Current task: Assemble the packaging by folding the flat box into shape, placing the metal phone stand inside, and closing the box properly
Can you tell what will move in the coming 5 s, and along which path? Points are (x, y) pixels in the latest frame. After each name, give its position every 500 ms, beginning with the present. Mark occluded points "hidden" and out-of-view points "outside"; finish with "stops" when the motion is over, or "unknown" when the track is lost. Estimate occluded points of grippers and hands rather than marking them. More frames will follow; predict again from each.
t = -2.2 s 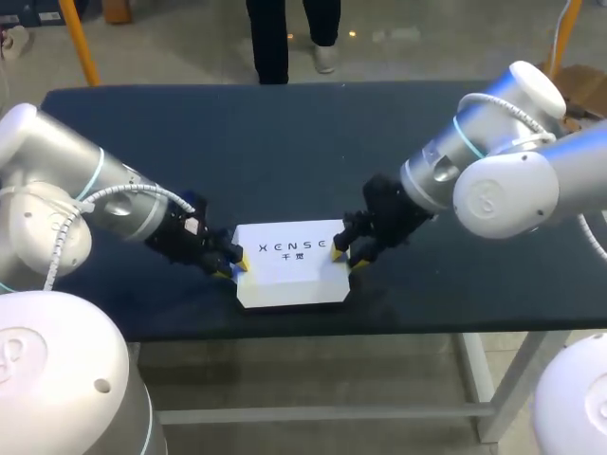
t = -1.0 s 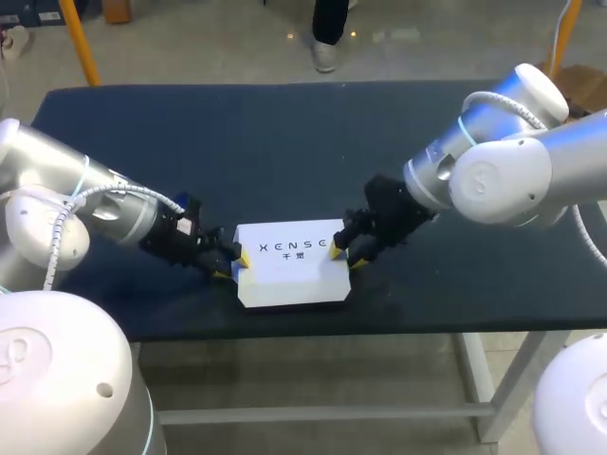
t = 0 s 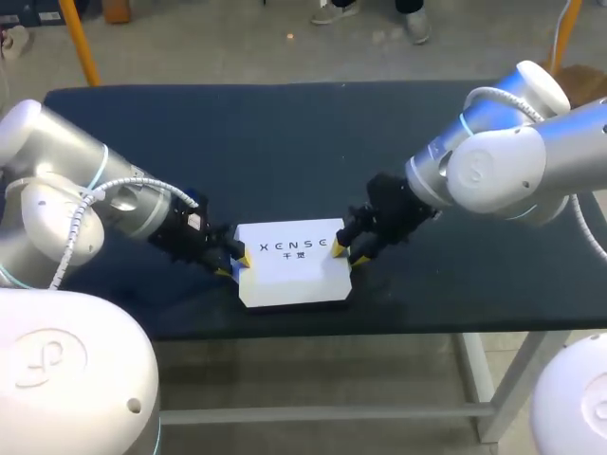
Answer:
robot's left gripper: (234, 264) (236, 264) (238, 263) (239, 263) (239, 263) (240, 263) (239, 261) (239, 256) (240, 254) (242, 253) (244, 250)
robot's right gripper: (348, 255) (347, 256) (347, 255) (348, 255) (347, 255) (348, 255) (350, 253) (348, 251) (348, 247) (347, 244) (347, 241)

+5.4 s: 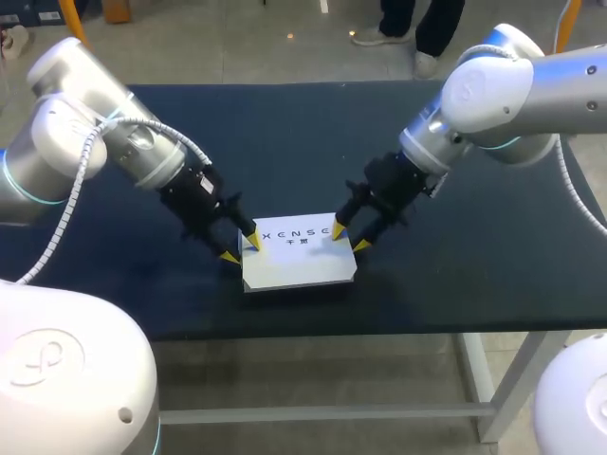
robot's left gripper: (244, 249) (243, 247) (244, 246) (246, 241) (246, 241) (246, 238) (246, 235) (247, 232) stops
robot's right gripper: (348, 241) (348, 239) (347, 236) (348, 235) (348, 234) (348, 231) (347, 227) stops

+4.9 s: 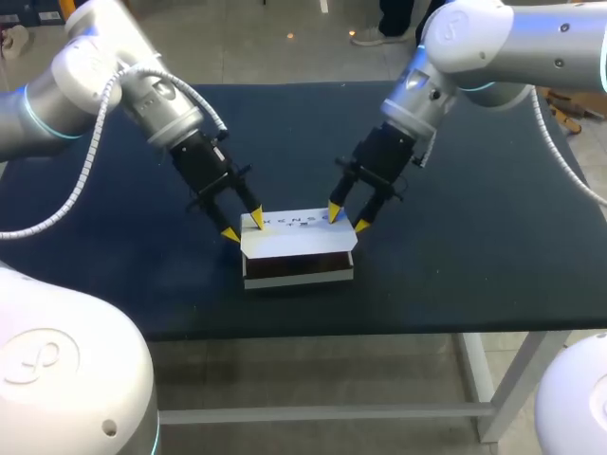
robot's left gripper: (247, 229) (247, 227) (247, 226) (248, 223) (248, 222) (248, 221) (249, 222) (250, 221) (248, 218) (249, 214) (251, 212)
robot's right gripper: (345, 224) (344, 222) (343, 218) (342, 215) (342, 214) (341, 213) (340, 213) (340, 215) (339, 211) stops

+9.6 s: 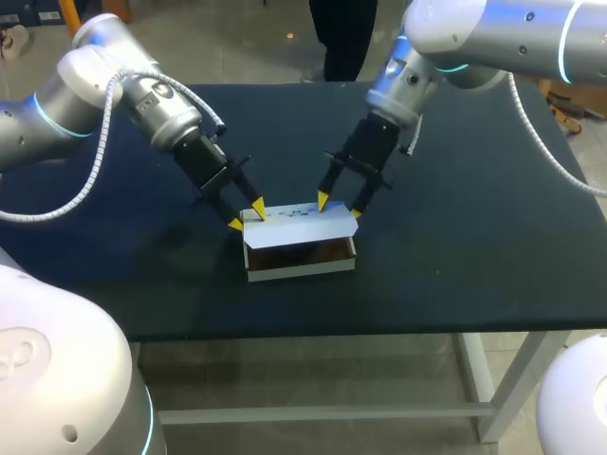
robot's left gripper: (252, 220) (252, 221) (250, 221) (248, 221) (244, 214) (239, 197) (250, 183) (251, 186) (252, 192) (258, 200) (264, 215)

